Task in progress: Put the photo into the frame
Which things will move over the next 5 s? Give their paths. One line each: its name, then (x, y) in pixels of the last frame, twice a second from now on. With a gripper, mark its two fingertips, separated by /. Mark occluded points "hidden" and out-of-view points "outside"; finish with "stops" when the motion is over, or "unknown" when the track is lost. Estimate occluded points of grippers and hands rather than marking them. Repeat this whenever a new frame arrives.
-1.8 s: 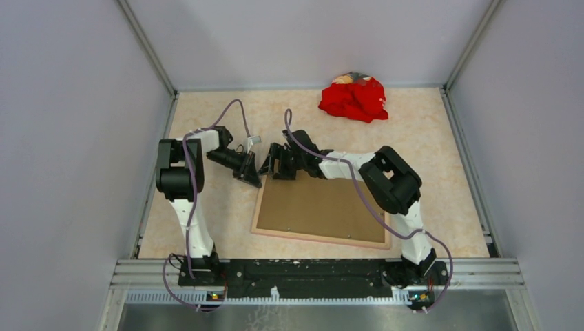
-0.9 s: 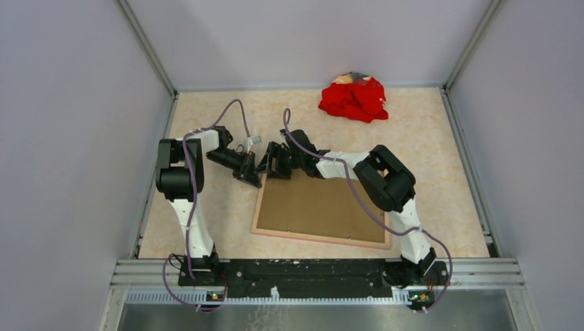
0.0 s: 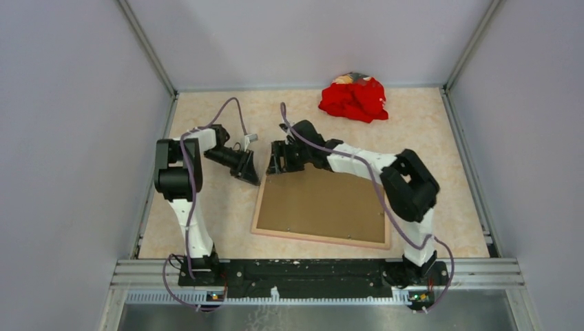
pink picture frame: (325, 194) (325, 194) (325, 194) (325, 194) (332, 194) (327, 187) (318, 184) (316, 183) (315, 181) (314, 178) (312, 177)
robot's left gripper: (257, 183)/(260, 183) (242, 168)/(252, 173) (238, 168)/(247, 176) (235, 170)/(243, 185) (236, 181)/(241, 206) (237, 181)/(238, 210) (240, 173)/(237, 196) (246, 174)/(243, 191) (258, 176)/(255, 181) (258, 168)/(257, 174) (258, 167)/(256, 173)
robot's right gripper: (267, 173)/(281, 171) (303, 229)/(313, 216) (305, 241)/(311, 229) (304, 237)/(309, 229) (303, 227)/(303, 226) (290, 206)/(291, 205) (276, 196)/(277, 195) (274, 194)/(275, 194) (275, 190)/(276, 190) (288, 191)/(303, 172) (311, 206)/(321, 185)

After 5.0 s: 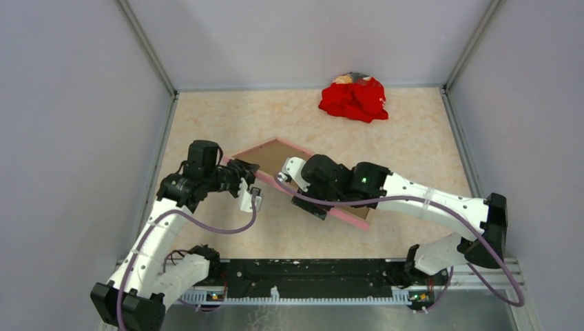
pink picture frame: (312, 176) (311, 168) (308, 155) (311, 147) (336, 138) (312, 173) (309, 188) (308, 194) stops
robot's left gripper: (258, 167)/(256, 173) (258, 143)/(256, 169) (230, 95)/(246, 123) (226, 117)/(242, 138) (226, 118)/(243, 137) (224, 130)/(241, 147) (221, 148)/(238, 163) (223, 164)/(240, 175) (225, 167)/(242, 176) (226, 167)/(244, 173) (225, 158)/(244, 165)
robot's right gripper: (312, 207)/(322, 186) (314, 192)/(322, 177) (298, 143)/(301, 142) (310, 124)/(313, 123) (356, 107)/(359, 107) (355, 156)/(358, 157) (355, 193)/(357, 194) (357, 186)/(360, 188) (369, 168)/(391, 178) (403, 167)/(427, 181) (408, 164)/(434, 176)

